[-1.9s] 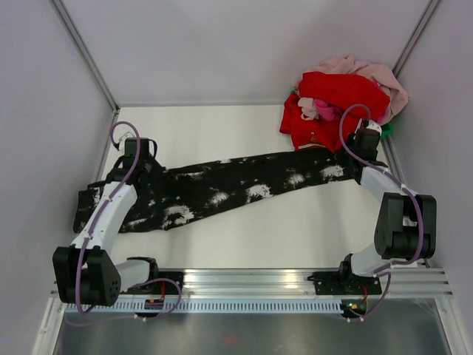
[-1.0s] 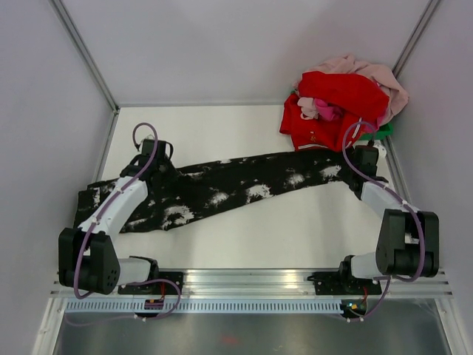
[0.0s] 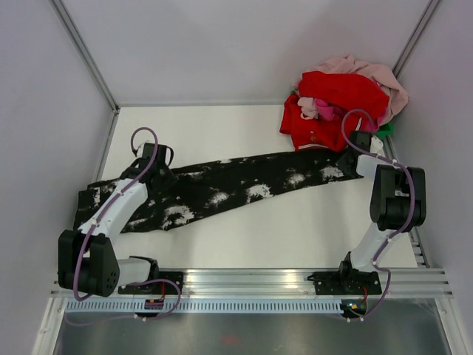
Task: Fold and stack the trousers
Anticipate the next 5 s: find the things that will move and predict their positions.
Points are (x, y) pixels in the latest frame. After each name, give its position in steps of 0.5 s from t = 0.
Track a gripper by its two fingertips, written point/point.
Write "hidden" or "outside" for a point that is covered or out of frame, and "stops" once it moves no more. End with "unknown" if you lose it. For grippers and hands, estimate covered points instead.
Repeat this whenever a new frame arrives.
black and white tie-dye trousers: (205, 191) (217, 194) (220, 195) (224, 194) (229, 192) (234, 190) (234, 190) (234, 190) (234, 190) (234, 189) (225, 190)
robot's left gripper: (172, 183)/(172, 183) (164, 187)/(164, 187) (148, 192)/(149, 191) (155, 206)/(155, 206) (164, 200)/(164, 200) (162, 196)/(171, 190) (147, 174)/(170, 161) (147, 178)/(171, 166) (148, 181)/(171, 170) (147, 182)/(171, 170) (143, 182)/(167, 170)
robot's right gripper: (343, 169)/(343, 169) (371, 200)/(371, 200) (378, 207)/(378, 207) (362, 172)/(362, 172) (357, 189)/(357, 189) (366, 169)/(384, 184) (364, 178)/(384, 191) (368, 178)/(388, 191) (375, 184)/(381, 188) (378, 186)/(378, 186) (356, 170)/(356, 170)

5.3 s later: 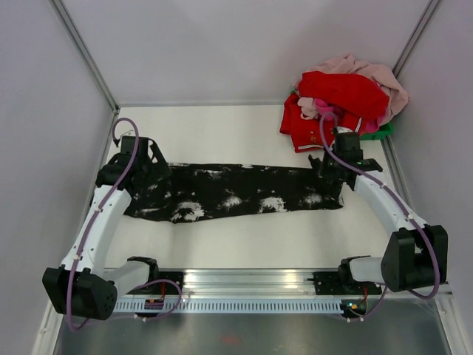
black and white tie-dye trousers: (215, 191) (203, 191) (199, 191) (195, 191) (193, 192) stops
robot's left gripper: (142, 184)/(166, 172) (134, 189)/(158, 174) (128, 191)/(152, 174) (133, 194)/(155, 177) (135, 194)/(157, 177) (161, 191)/(180, 176) (190, 191)/(209, 181) (200, 187)/(215, 181) (209, 184)/(210, 184) (204, 164)/(204, 164) (197, 180)/(197, 180)
robot's right gripper: (320, 172)/(320, 172) (259, 169)/(259, 169) (232, 176)/(232, 176) (223, 181)/(223, 181) (202, 179)/(217, 177) (239, 156)/(258, 156) (274, 169)/(294, 172) (284, 168)/(303, 171) (285, 168)/(302, 171) (283, 170)/(300, 172) (278, 179)/(293, 181)

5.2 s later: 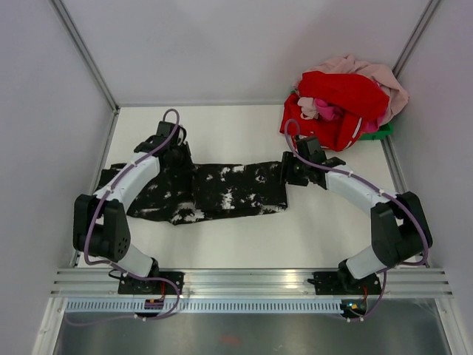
black and white tie-dye trousers: (189, 191) (189, 191) (189, 191) (189, 191) (189, 191) (189, 191) (189, 191) (189, 191) (189, 191) (221, 191) (243, 188)
robot's left gripper: (196, 173)/(196, 173) (195, 181)/(195, 181) (197, 184)/(197, 184) (201, 182)/(201, 182) (198, 183)/(198, 183) (182, 174)/(202, 168) (155, 161)/(180, 152) (149, 180)/(173, 171) (137, 195)/(160, 180) (129, 200)/(151, 184) (121, 202)/(142, 184)
robot's right gripper: (277, 180)/(288, 182) (280, 193)/(280, 193) (278, 198)/(278, 198) (277, 190)/(284, 190) (272, 186)/(289, 187) (268, 188)/(285, 190) (271, 189)/(285, 189) (273, 185)/(289, 185) (277, 187)/(280, 187) (304, 189)/(304, 189) (328, 176)/(328, 176)

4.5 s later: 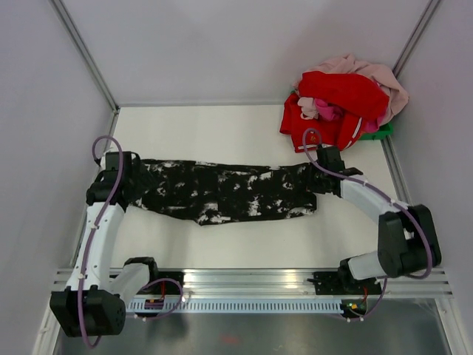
black and white tie-dye trousers: (222, 191) (244, 188) (229, 184) (213, 183) (198, 186) stops
robot's left gripper: (129, 201)/(151, 184) (122, 201)/(142, 184) (149, 181)/(149, 181) (139, 191)/(139, 191) (116, 197)/(133, 176) (118, 202)/(135, 181) (125, 197)/(143, 178) (168, 179)/(168, 179) (170, 199)/(170, 199) (145, 183)/(161, 168) (135, 185)/(153, 170)
robot's right gripper: (307, 189)/(307, 189) (327, 172)/(327, 172) (296, 151)/(296, 151) (224, 149)/(224, 149) (173, 171)/(173, 171) (165, 177)/(165, 177) (161, 173)/(178, 169) (228, 146)/(228, 146) (231, 182)/(231, 182) (232, 182)/(232, 182) (221, 173)/(241, 172)

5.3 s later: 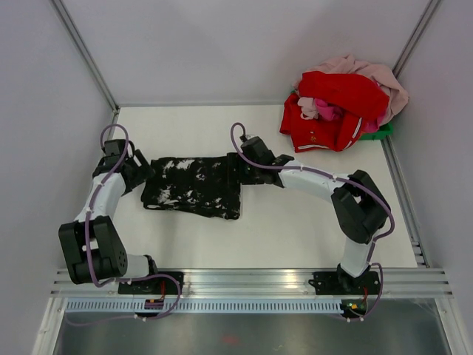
black and white tie-dye trousers: (194, 186) (194, 186) (187, 176) (169, 145) (170, 130) (168, 126) (163, 122) (159, 121) stops
robot's left gripper: (132, 188)/(151, 176) (139, 191)/(157, 180) (152, 175)/(152, 175) (136, 124)/(136, 124) (136, 124)/(136, 124) (134, 120)/(135, 119) (125, 122)/(126, 121) (114, 124)/(128, 112) (122, 96)/(132, 90) (126, 122)/(126, 122) (125, 127)/(131, 119)
robot's right gripper: (225, 181)/(244, 181) (224, 186)/(241, 187) (219, 179)/(221, 180) (193, 143)/(195, 143) (195, 127)/(198, 127) (194, 120)/(209, 120) (193, 108)/(208, 107) (194, 118)/(209, 117) (200, 121)/(215, 120) (222, 122)/(239, 122) (229, 130)/(247, 129)

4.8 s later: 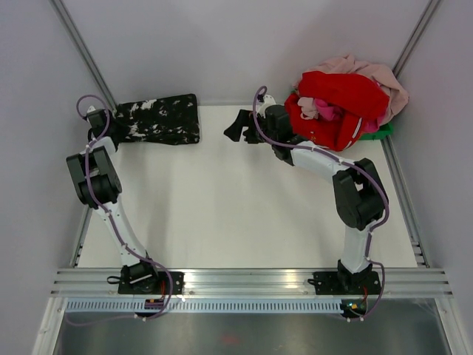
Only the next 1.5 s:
robot's left gripper: (130, 129)/(130, 128) (118, 102)/(134, 91) (123, 142)/(150, 138) (125, 170)/(152, 167)
robot's right gripper: (226, 133)/(243, 133) (242, 116)/(262, 114) (291, 130)/(316, 131) (307, 162)/(331, 164)

